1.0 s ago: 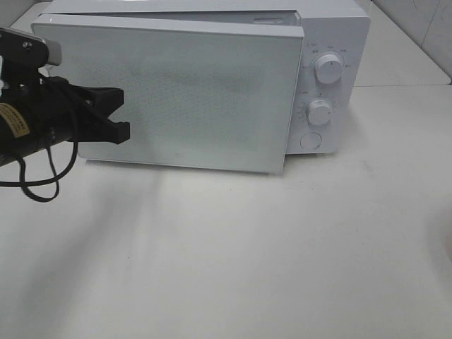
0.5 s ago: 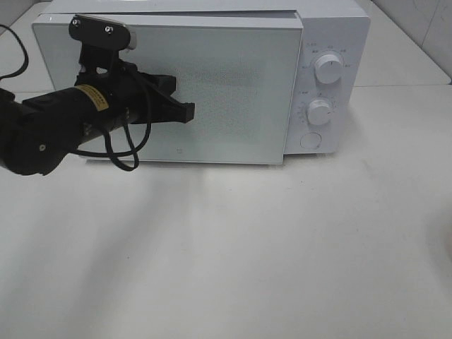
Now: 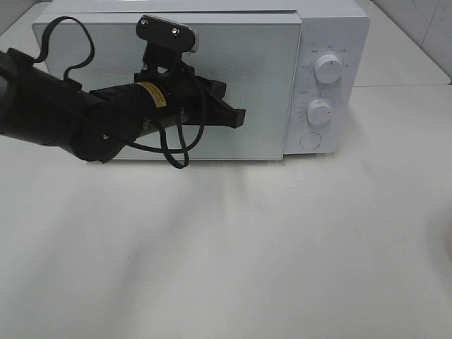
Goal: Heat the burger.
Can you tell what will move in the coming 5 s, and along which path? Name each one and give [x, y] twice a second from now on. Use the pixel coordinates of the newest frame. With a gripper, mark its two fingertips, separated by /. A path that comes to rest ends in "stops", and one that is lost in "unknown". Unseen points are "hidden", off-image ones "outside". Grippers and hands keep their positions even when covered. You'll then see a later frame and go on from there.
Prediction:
black left gripper: [225, 89]/[244, 117] [250, 85]/[270, 113] [251, 89]/[268, 115] [240, 108]/[249, 138] [203, 160]/[196, 206] [78, 131]/[81, 156] outside outside outside outside outside

